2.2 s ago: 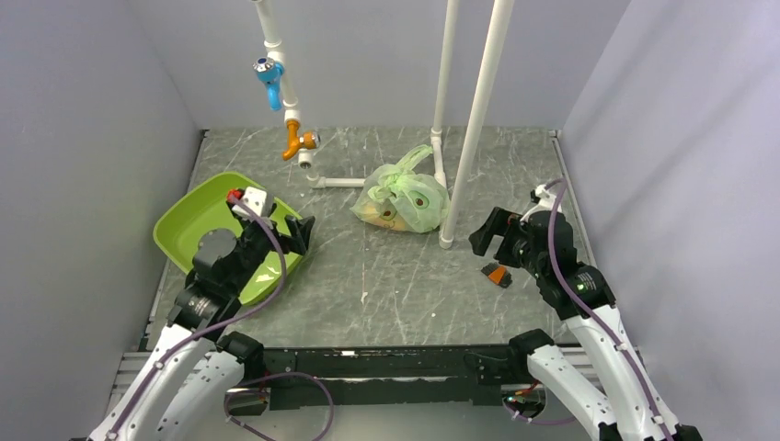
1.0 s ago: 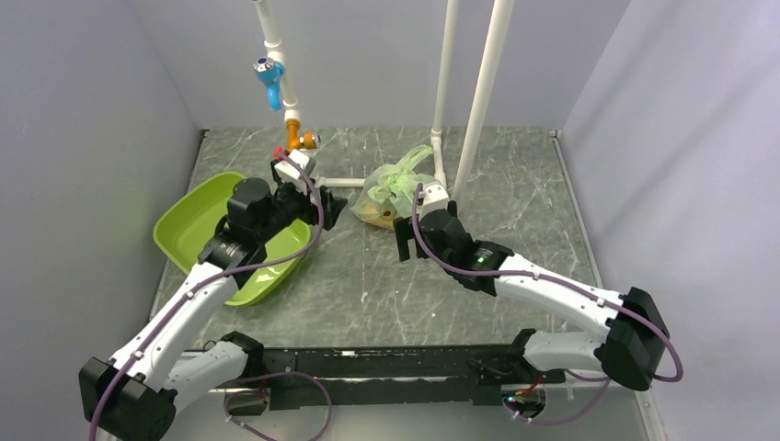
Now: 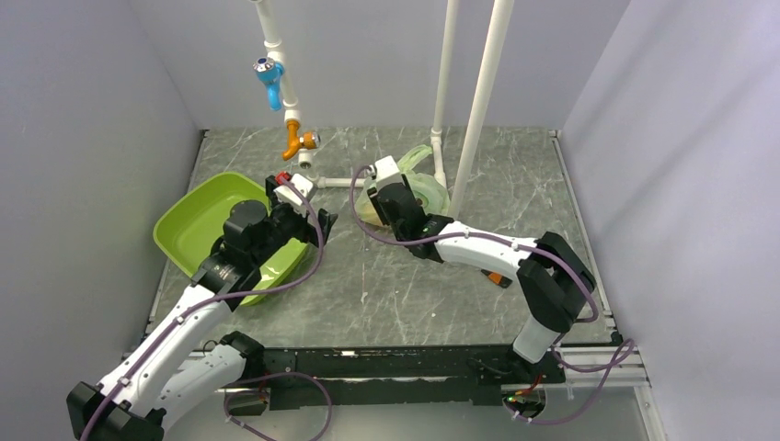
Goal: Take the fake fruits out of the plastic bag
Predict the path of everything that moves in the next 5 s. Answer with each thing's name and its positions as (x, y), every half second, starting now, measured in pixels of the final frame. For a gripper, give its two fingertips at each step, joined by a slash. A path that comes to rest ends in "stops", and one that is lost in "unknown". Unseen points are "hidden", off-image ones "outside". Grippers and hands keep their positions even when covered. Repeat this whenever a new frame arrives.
pale green plastic bag: (402, 195) (395, 212) (388, 241) (387, 260) (389, 260) (388, 260) (388, 261) (386, 260) (384, 260) (386, 265) (388, 273)
robot's left gripper: (304, 193)/(336, 215) (310, 196)/(340, 218) (325, 204)/(352, 228) (358, 229)/(376, 256) (373, 256)/(375, 261) (374, 252)/(374, 252) (373, 252)/(373, 252) (371, 249)/(371, 249) (356, 233)/(356, 233) (338, 219)/(360, 242) (364, 229)/(382, 257)
robot's right gripper: (384, 202)/(398, 196) (388, 220)/(388, 220) (386, 277)/(386, 277) (390, 300)/(390, 300) (394, 297)/(400, 292) (401, 264)/(417, 254) (390, 266)/(409, 250) (395, 260)/(400, 257) (417, 256)/(417, 256) (423, 269)/(423, 269) (411, 274)/(411, 274)

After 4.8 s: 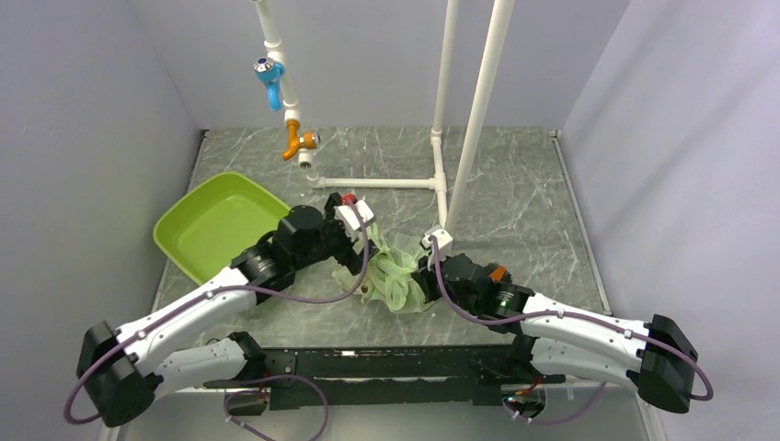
robot's left gripper: (356, 219)/(378, 249) (369, 234)/(383, 258) (365, 233)/(377, 252) (363, 237)/(363, 237) (354, 230)/(354, 230) (353, 230)/(353, 230) (350, 227)/(350, 227) (336, 213)/(356, 235) (358, 220)/(376, 251) (365, 239)/(374, 258) (345, 225)/(345, 225)
robot's right gripper: (413, 274)/(413, 274) (410, 274)/(411, 274) (410, 273)/(411, 273) (422, 268)/(423, 267) (405, 277)/(428, 261) (375, 263)/(388, 250) (406, 249)/(406, 248) (417, 257)/(417, 257) (402, 272)/(402, 272) (403, 271)/(404, 271) (417, 272)/(417, 272)

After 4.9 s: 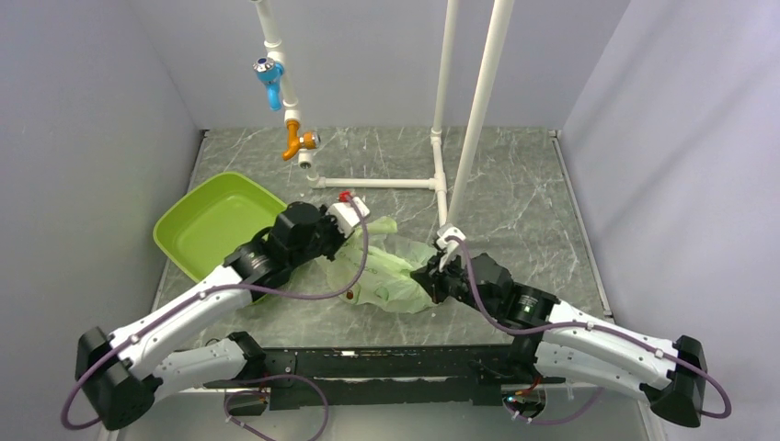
pale green plastic bag: (381, 269) (383, 268) (383, 267) (383, 268) (384, 268) (386, 268) (386, 268) (383, 273) (381, 272) (377, 259) (371, 231)
robot's left gripper: (349, 227)/(349, 227) (339, 222)/(339, 222) (338, 220)/(338, 220) (341, 222)/(341, 222) (342, 224)/(342, 224) (343, 224)/(343, 224) (345, 214)/(366, 239) (375, 214)/(390, 251) (389, 249)/(391, 266) (338, 183)/(338, 183) (279, 134)/(279, 134)
robot's right gripper: (412, 273)/(413, 272) (424, 278)/(435, 274) (412, 246)/(448, 242) (409, 237)/(436, 236) (409, 226)/(434, 222) (419, 219)/(420, 219) (417, 217)/(418, 217) (411, 229)/(412, 229) (413, 228)/(414, 228) (421, 215)/(421, 214) (438, 143)/(438, 142)

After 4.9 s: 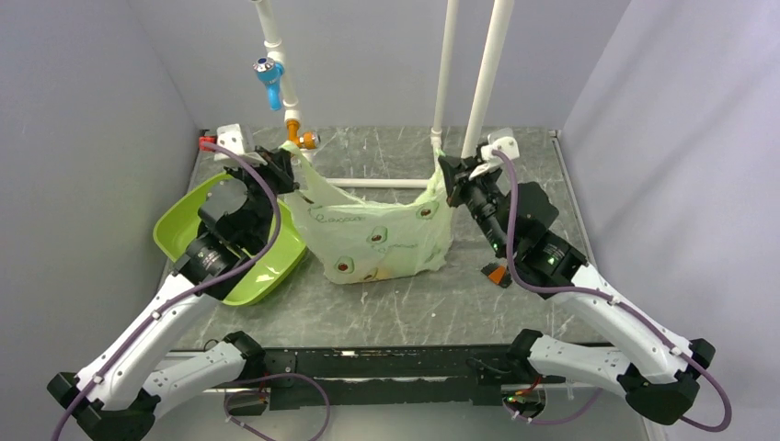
pale green plastic bag: (373, 229) (361, 238) (357, 266) (355, 267) (355, 271) (356, 277) (358, 280) (360, 268) (362, 264) (363, 268) (363, 272)
yellow-green fake fruit: hidden hidden (372, 272) (371, 271) (369, 276) (366, 283) (365, 287) (370, 284) (371, 283) (367, 285) (361, 286)
robot's left gripper: (286, 146)/(286, 146) (289, 167)/(289, 167) (299, 233)/(299, 233) (297, 232)/(297, 232) (293, 235)/(293, 235) (282, 256)/(289, 254) (293, 254)/(306, 270) (324, 272)/(333, 289) (333, 267)/(352, 275) (309, 292)/(335, 296) (330, 284)/(351, 290)
robot's right gripper: (440, 156)/(440, 156) (437, 182)/(440, 180) (444, 251)/(467, 235) (357, 232)/(371, 217) (339, 269)/(342, 266) (366, 319)/(369, 316) (346, 307)/(364, 292) (326, 258)/(344, 253) (336, 272)/(351, 268) (353, 321)/(364, 312) (356, 302)/(374, 290)

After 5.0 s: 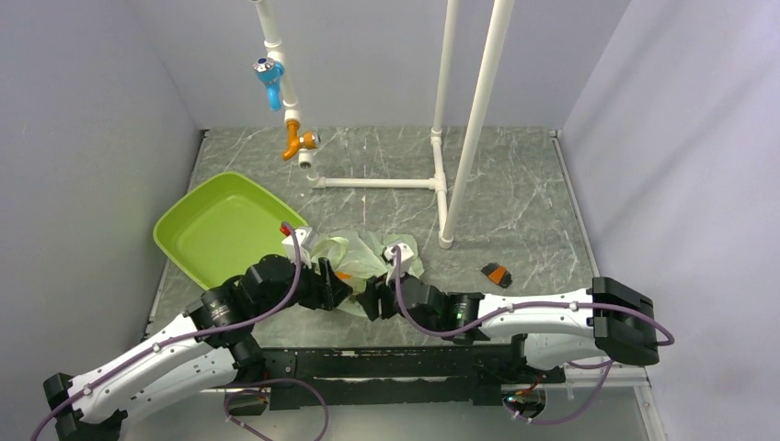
yellow-green fake fruit: (361, 285) (364, 273) (361, 276) hidden (370, 267) (370, 267) (370, 267) (370, 267) hidden hidden (375, 268)
robot's left gripper: (332, 284)/(352, 289) (347, 282)/(366, 286) (326, 318)/(346, 316) (343, 298)/(364, 301) (339, 268)/(358, 278) (337, 266)/(361, 299) (320, 253)/(343, 281) (322, 263)/(345, 294) (311, 254)/(335, 285) (317, 260)/(320, 264) (326, 249)/(326, 249)
robot's right gripper: (357, 295)/(373, 285) (367, 263)/(376, 260) (361, 216)/(371, 213) (351, 253)/(373, 241) (368, 275)/(392, 264) (374, 271)/(399, 263) (383, 270)/(409, 263) (384, 272)/(409, 266) (384, 272)/(409, 265) (388, 272)/(413, 266) (386, 282)/(410, 275)

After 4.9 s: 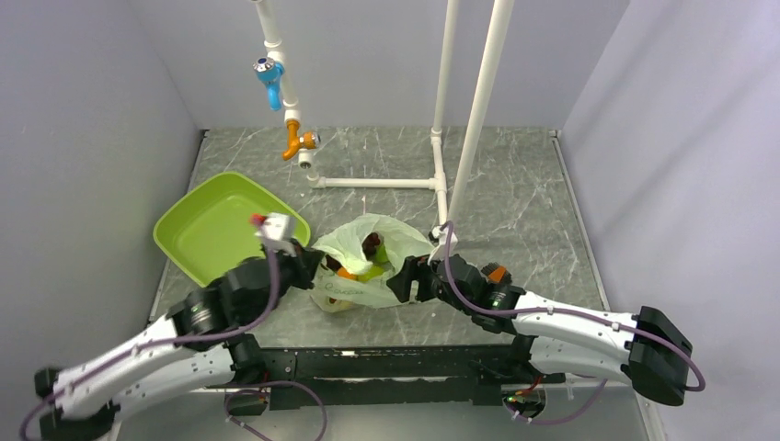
pale green plastic bag: (370, 262) (382, 265) (368, 278) (363, 284) (363, 284) (367, 283) (370, 283) (371, 289) (372, 297) (375, 300) (379, 301)
orange fake fruit: (347, 274) (361, 280) (363, 286) (363, 288) (363, 289) (364, 287) (365, 285) (365, 296) (364, 305) (367, 312) (373, 318)
dark red fake grapes: (369, 246) (363, 263) (352, 275) (349, 278) (349, 278) (350, 278) hidden hidden hidden hidden hidden
yellow-green fake fruit: (374, 268) (381, 271) (381, 277) (381, 281) hidden hidden (382, 280) (382, 288) hidden hidden hidden
robot's left gripper: (325, 251)/(325, 251) (349, 260)/(349, 260) (302, 262)/(322, 273) (294, 255)/(310, 265) (331, 283)/(344, 289) (349, 287)/(362, 294) (351, 285)/(369, 292) (349, 303)/(362, 307) (355, 319)/(364, 322) (342, 310)/(365, 316) (347, 305)/(374, 311)
robot's right gripper: (388, 281)/(411, 275) (360, 269)/(380, 259) (306, 243)/(315, 238) (294, 282)/(308, 273) (340, 279)/(356, 266) (372, 295)/(375, 292) (372, 298)/(382, 291) (401, 309)/(407, 305) (366, 294)/(375, 289) (373, 311)/(380, 306) (374, 326)/(390, 314)

